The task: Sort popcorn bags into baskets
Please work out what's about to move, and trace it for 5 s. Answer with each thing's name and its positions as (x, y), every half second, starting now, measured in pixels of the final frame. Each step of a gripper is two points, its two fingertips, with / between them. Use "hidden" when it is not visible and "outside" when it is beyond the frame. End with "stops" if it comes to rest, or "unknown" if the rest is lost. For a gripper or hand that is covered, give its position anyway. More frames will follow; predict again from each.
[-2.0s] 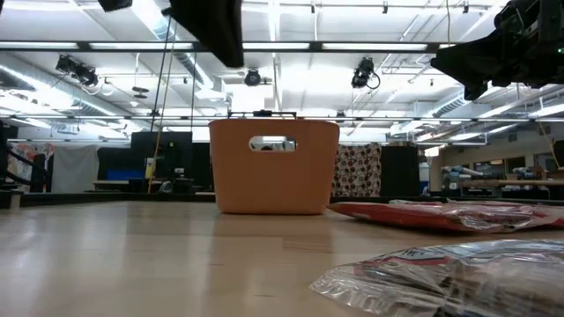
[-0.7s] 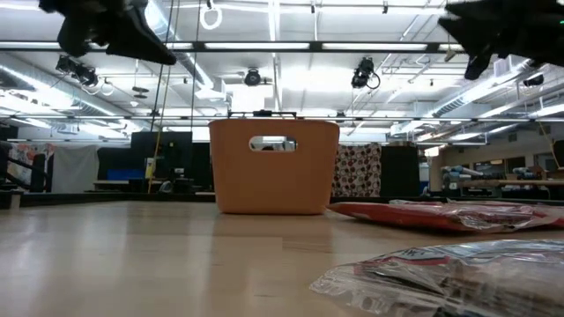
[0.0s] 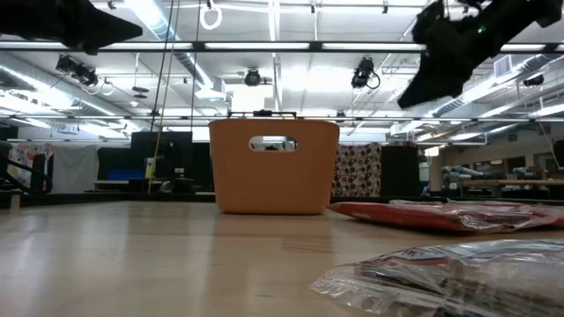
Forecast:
red popcorn bag: (498, 208) (498, 208) (504, 207) (510, 207) (516, 206) (470, 173) (387, 127) (336, 108) hidden hidden hidden
robot's right gripper: (398, 106)/(400, 110) (468, 180)/(472, 178) (499, 197)/(504, 190) (516, 221)/(517, 208) (516, 218)/(516, 217) (459, 174)/(459, 173) (382, 122)/(382, 122) (317, 103)/(316, 103) (289, 140)/(288, 139) (298, 148)/(291, 138) (318, 110)/(316, 99)

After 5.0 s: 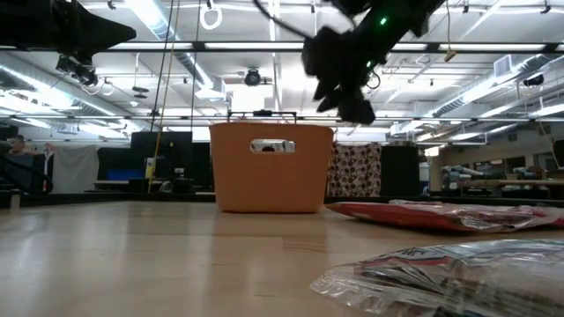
red popcorn bag: (483, 213) (483, 213) (483, 213) (483, 213) (472, 210) (476, 209) (429, 170) (399, 149) (394, 209) stops
red popcorn bag: (441, 217) (441, 217) (441, 217) (441, 217) (441, 216) (441, 216) (423, 217) stops
robot's right gripper: (318, 110)/(316, 99) (356, 133)/(356, 131) (501, 190)/(500, 190) (503, 202)/(509, 206) (487, 211)/(495, 216) (486, 210)/(486, 210) (431, 138)/(431, 138) (379, 73)/(379, 73) (355, 100)/(356, 103) (375, 157)/(374, 154) (387, 198)/(386, 193)

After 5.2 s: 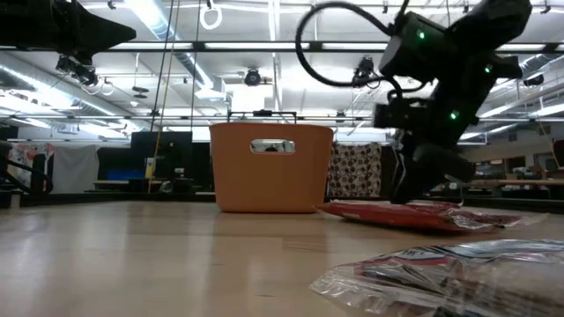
red popcorn bag: (394, 210) (397, 210) (383, 180) (311, 142) (267, 130) (266, 150) (264, 159) stops
robot's right gripper: (391, 207)/(389, 200) (404, 217)/(403, 215) (375, 161)/(375, 160) (308, 95)/(308, 94) (266, 117)/(266, 116) (285, 143)/(282, 136) (305, 145)/(304, 139) (299, 127)/(303, 127) (303, 158)/(307, 158) (278, 163)/(282, 161) (288, 145)/(290, 142)

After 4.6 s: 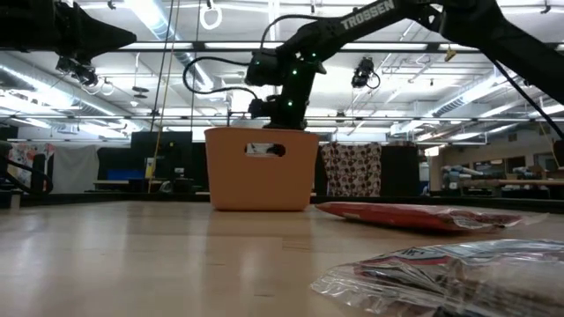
red popcorn bag: (423, 217) (423, 217) (423, 217) (423, 217) (423, 217) (423, 217) (418, 216) (382, 208) (387, 208) (394, 202) (409, 190)
red popcorn bag: (480, 282) (480, 282) (480, 282) (480, 282) (480, 282) (482, 280) (499, 251) (472, 221) stops
robot's right gripper: (275, 163)/(278, 161) (280, 134)/(282, 133) (277, 146)/(278, 148) (270, 115)/(271, 115) (331, 2)/(318, 19) outside/(512, 111) (540, 235)/(513, 230) (437, 151)/(432, 146) (420, 188)/(413, 171) (393, 215)/(385, 201) (405, 194)/(405, 193)

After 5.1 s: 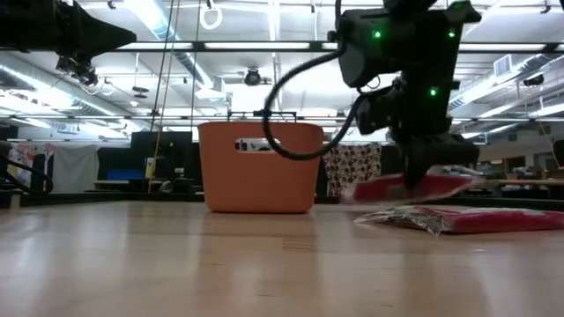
red popcorn bag: (411, 188) (356, 126) (282, 122) (265, 151) (262, 157) stops
robot's right gripper: (409, 185)/(408, 184) (364, 122)/(364, 121) (298, 110)/(297, 110) (285, 116)/(281, 111) (289, 121)/(286, 114) (301, 164)/(297, 159) (283, 148)/(281, 142) (301, 131)/(299, 124) (319, 110)/(318, 102) (434, 183)/(428, 181) (500, 187)/(476, 178)

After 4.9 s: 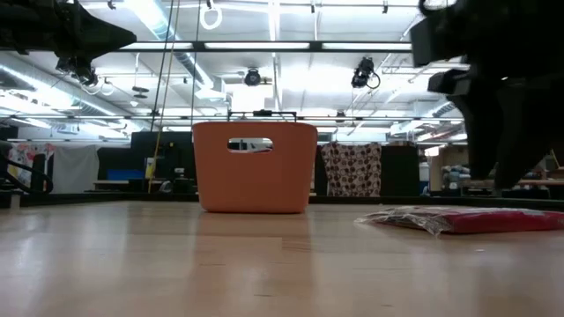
red popcorn bag: (471, 220) (474, 219) (476, 214) (412, 180) (383, 141) (344, 118) (300, 110) (257, 121) (247, 140) (252, 149) (252, 150)
robot's right gripper: (502, 186)/(479, 178) (515, 238)/(494, 226) (490, 220)/(489, 220) (427, 159)/(427, 159) (391, 112)/(391, 112) (357, 96)/(357, 96) (296, 77)/(296, 77) (251, 83)/(251, 83) (268, 136)/(270, 133) (294, 132)/(297, 127) (335, 121)/(337, 117)

